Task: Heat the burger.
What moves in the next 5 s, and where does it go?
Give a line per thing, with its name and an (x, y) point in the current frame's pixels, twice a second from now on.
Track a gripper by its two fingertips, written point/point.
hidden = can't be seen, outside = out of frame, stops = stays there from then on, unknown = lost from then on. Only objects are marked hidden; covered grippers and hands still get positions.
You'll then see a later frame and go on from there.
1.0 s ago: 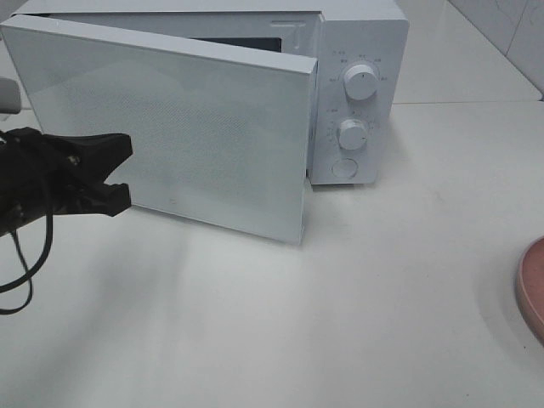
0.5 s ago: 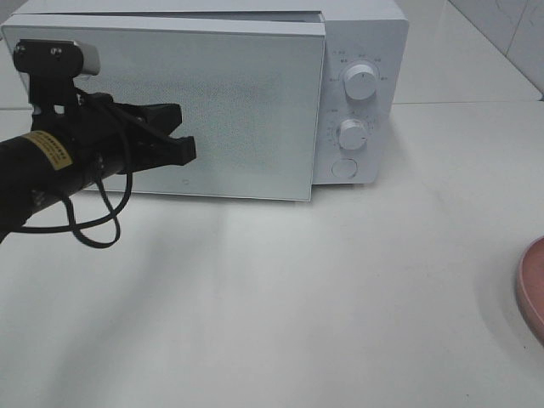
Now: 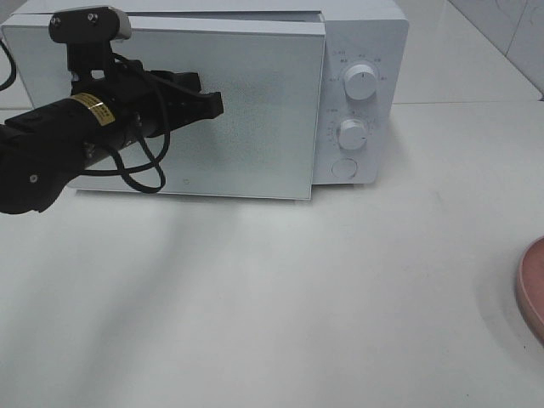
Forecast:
black robot gripper: (198, 83)/(221, 104) (222, 84)/(245, 104) (232, 88)/(256, 105) (216, 123)/(241, 133) (198, 181)/(222, 184) outside outside outside outside outside outside

